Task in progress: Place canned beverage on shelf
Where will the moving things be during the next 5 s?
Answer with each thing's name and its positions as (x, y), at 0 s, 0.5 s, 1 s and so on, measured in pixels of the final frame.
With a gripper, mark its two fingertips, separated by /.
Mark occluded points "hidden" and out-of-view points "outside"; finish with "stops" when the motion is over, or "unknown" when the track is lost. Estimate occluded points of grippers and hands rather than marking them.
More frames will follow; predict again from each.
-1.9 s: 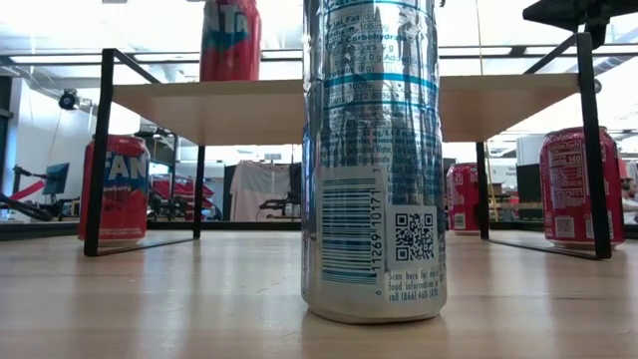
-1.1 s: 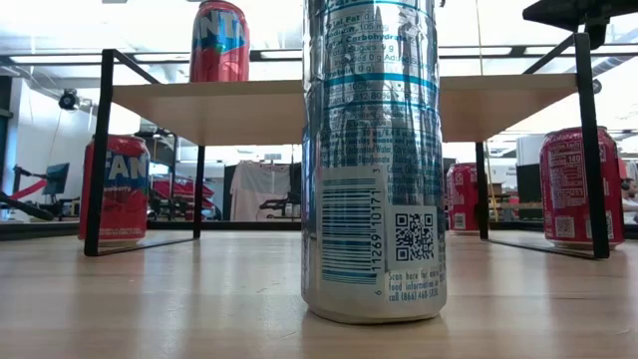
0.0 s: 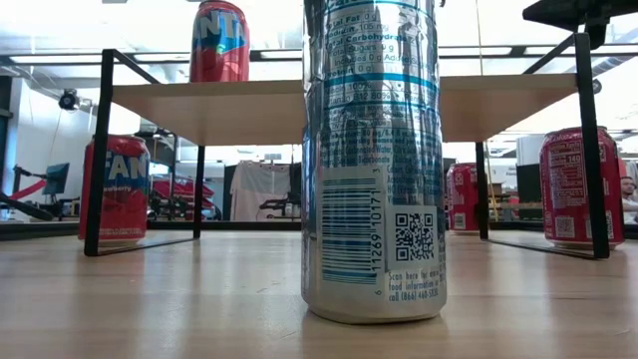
robot's left gripper: outside outside outside outside outside outside outside outside outside outside (111, 34)/(114, 1)

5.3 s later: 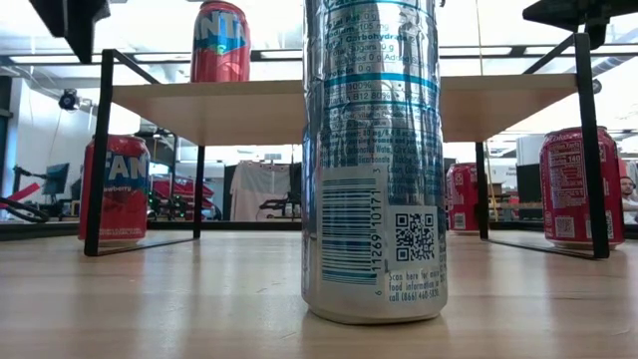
red Fanta can: (115, 190) (115, 190) (115, 190) (115, 190) (115, 190) (115, 190) (115, 190) (115, 190) (110, 165) (102, 126) (82, 41)
robot's left gripper: (88, 65)/(59, 40) (113, 81)/(73, 67) (125, 91)/(101, 74) (134, 108)/(110, 87) (135, 129)/(107, 109) (135, 143)/(104, 127) (141, 154)/(110, 143) (140, 175)/(109, 168) (133, 170)/(114, 162) (126, 109)/(111, 92) (98, 32)/outside

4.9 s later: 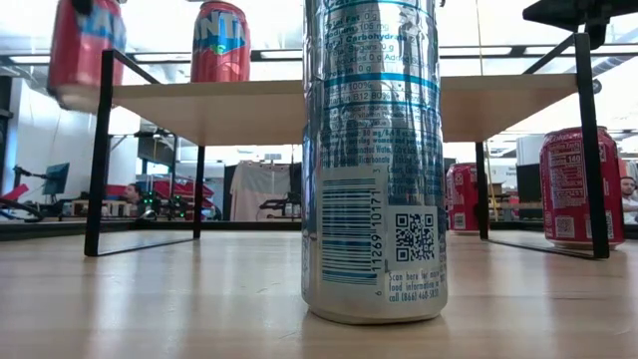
red Fanta can: (88, 51) (61, 2) (104, 4) (164, 5) (174, 12) (190, 20) (198, 21) (203, 23) (205, 24) (199, 23) (196, 24)
robot's left gripper: (101, 47)/(89, 15) outside outside outside outside (202, 8)/outside (205, 14)/outside (211, 21)/outside (215, 26)/outside (209, 27)/outside (204, 32)/outside

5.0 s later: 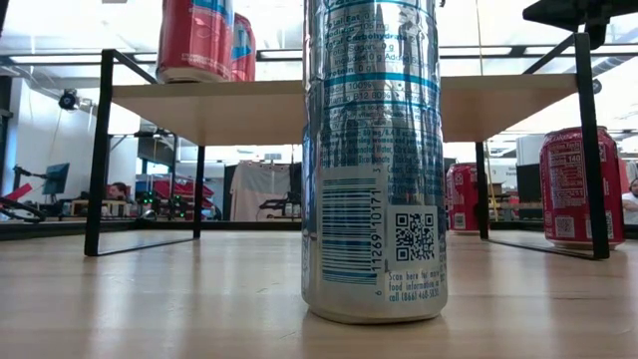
robot's left gripper: (204, 32)/outside (204, 36)/outside (207, 24)/outside outside outside outside outside outside outside outside outside

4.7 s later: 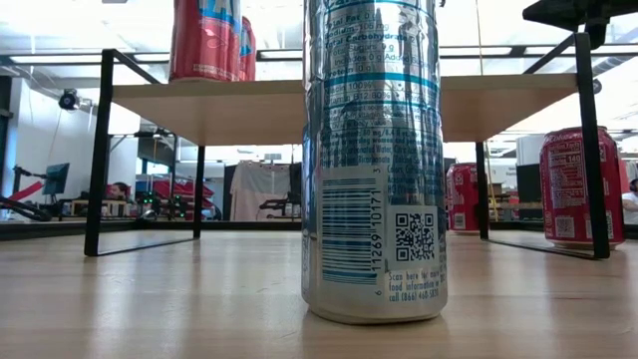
robot's left gripper: outside outside outside (197, 11)/outside (185, 45)/(194, 37) (199, 59)/(208, 54) (215, 83)/(221, 79) (206, 96)/(217, 95) (208, 102)/(219, 100) stops
robot's right gripper: (508, 24)/(508, 25) (507, 24)/(508, 25) (508, 24)/(508, 25) (508, 24)/(508, 25) (507, 24)/(508, 25) (507, 24)/(508, 25) (507, 24)/(508, 25) (507, 24)/(508, 25) (508, 24)/(508, 25) (507, 22)/(508, 24) outside

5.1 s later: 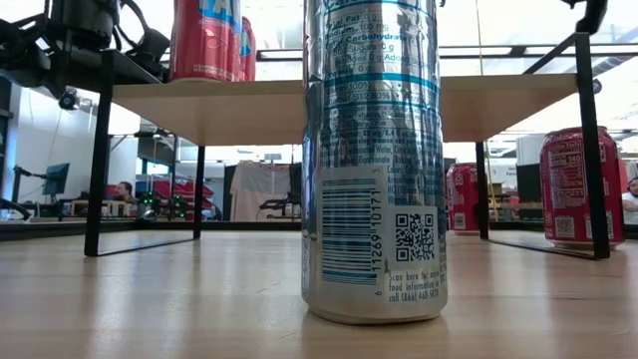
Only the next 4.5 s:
red Fanta can: (228, 54) (228, 54) (228, 54) (229, 54) (234, 54) (241, 54) stops
red Fanta can: (206, 25) (206, 25) (206, 25) (208, 25) (213, 25) (221, 24) stops
wooden shelf with black frame: (345, 132) (345, 132) (345, 132) (347, 132) (353, 131) (362, 130) (368, 130) stops
robot's left gripper: (209, 103)/(219, 102) (209, 103)/(219, 102) (209, 104)/(219, 103) (212, 112)/(222, 112) (217, 129)/(226, 130) (220, 150)/(229, 153) (220, 174)/(228, 179) (217, 154)/(226, 158) (190, 78)/(200, 73) (173, 95)/(182, 91)
robot's right gripper: outside (441, 8)/(444, 9) (404, 58)/(411, 56) (364, 110)/(370, 112) (343, 122)/(350, 124) (339, 118)/(344, 119) stops

